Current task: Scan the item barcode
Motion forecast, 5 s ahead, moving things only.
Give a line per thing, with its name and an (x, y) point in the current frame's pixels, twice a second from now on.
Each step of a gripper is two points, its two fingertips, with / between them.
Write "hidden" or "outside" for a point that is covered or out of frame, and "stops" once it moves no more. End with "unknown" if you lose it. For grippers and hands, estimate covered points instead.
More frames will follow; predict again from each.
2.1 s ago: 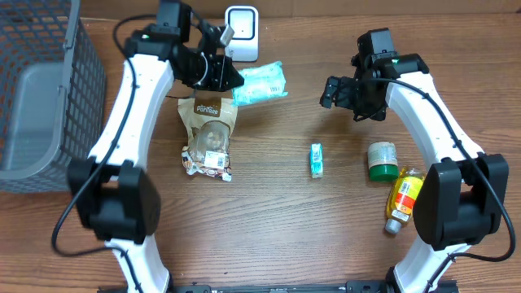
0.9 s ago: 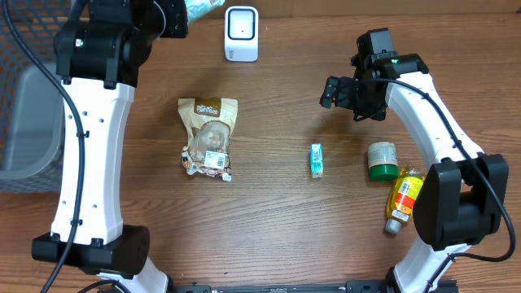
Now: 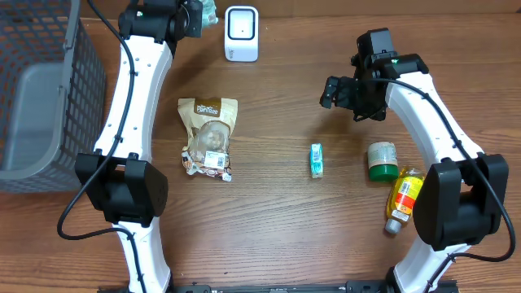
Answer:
light teal wipes packet: (204, 11) hidden hidden hidden (221, 5) (230, 12) (236, 18) (235, 18) hidden (319, 98) (328, 118)
robot's left gripper: (180, 13)/(181, 13) outside outside outside outside (226, 6)/(226, 7) (234, 22)/(234, 23) (233, 14)/(234, 14) (276, 54)/(278, 55) (312, 96)/(313, 96) (317, 111)/(318, 111)

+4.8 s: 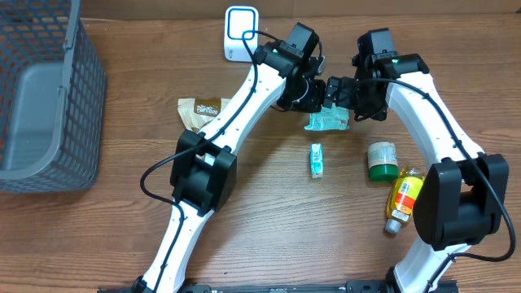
light teal wipes packet: (327, 116) (328, 120) (328, 119) (327, 119) (330, 121) (342, 130) (348, 133) stops
robot's left gripper: (316, 108)/(317, 108) (317, 112)/(318, 112) (318, 110)/(319, 110) (317, 112)/(318, 112) (318, 113)/(320, 113) (334, 116)/(336, 116) (330, 110)/(362, 117) (280, 99)/(313, 99) (234, 96)/(267, 91) stops
robot's right gripper: (324, 102)/(359, 112) (325, 102)/(360, 112) (327, 101)/(363, 111) (327, 100)/(363, 109) (336, 100)/(371, 112) (402, 99)/(433, 124) (403, 99)/(434, 125) (371, 110)/(396, 129) (302, 115)/(337, 125) stops

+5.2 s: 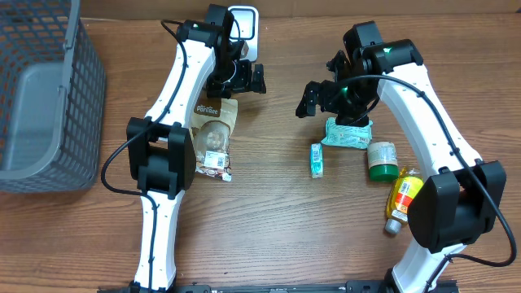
robot's right gripper: (300, 113)/(335, 122) (300, 114)/(335, 122) (300, 113)/(335, 122) (298, 105)/(332, 113) (312, 113)/(334, 119) (315, 126)/(344, 131) (310, 137)/(341, 144) (309, 152)/(335, 157) (308, 160)/(333, 165) (303, 164)/(325, 167) (310, 165)/(318, 166)

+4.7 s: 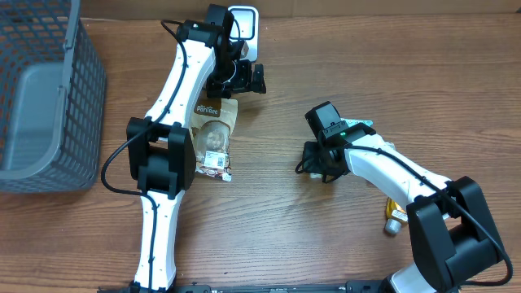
small teal tissue pack: (316, 161) (314, 161) (313, 161) (313, 161) (313, 161) (308, 164) (302, 166) (298, 165) stops
robot's right gripper: (308, 165)/(320, 166) (310, 165)/(319, 166) (304, 164)/(324, 167) (302, 163)/(325, 166) (308, 161)/(323, 164) (303, 165)/(313, 166) (301, 167)/(308, 168) (297, 167)/(305, 167) (289, 167)/(307, 167) (281, 160)/(311, 161) (302, 134)/(341, 142)

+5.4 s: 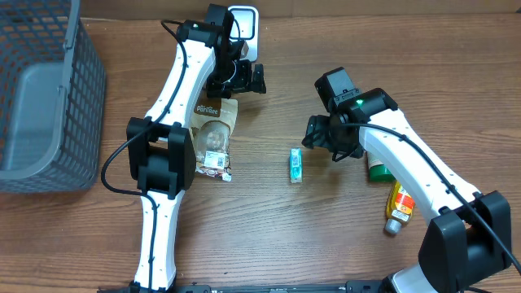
robot's right gripper: (312, 142)/(342, 149) (323, 152)/(329, 153) (320, 157)/(325, 158) (319, 156)/(325, 158) (318, 159)/(322, 161) (315, 163)/(320, 164) (314, 162)/(318, 164) (313, 162)/(318, 163) (313, 162)/(317, 163) (313, 160)/(313, 160) (310, 158)/(310, 158)

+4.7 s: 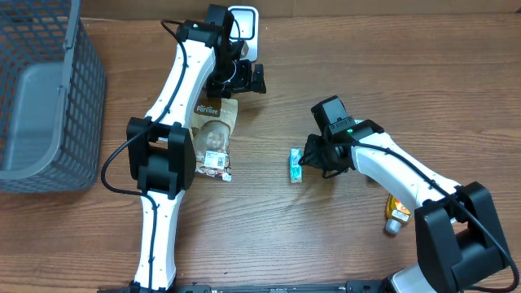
small teal tissue pack: (296, 165) (296, 165) (296, 165) (296, 165) (294, 165) (283, 167) stops
robot's right gripper: (313, 160)/(313, 160) (311, 157)/(311, 157) (313, 155)/(313, 155) (308, 159)/(308, 159) (301, 160)/(301, 161) (292, 162)/(295, 163) (292, 158)/(304, 161) (287, 164)/(299, 167) (285, 166)/(296, 169) (288, 169)/(292, 170) (288, 169)/(291, 169)

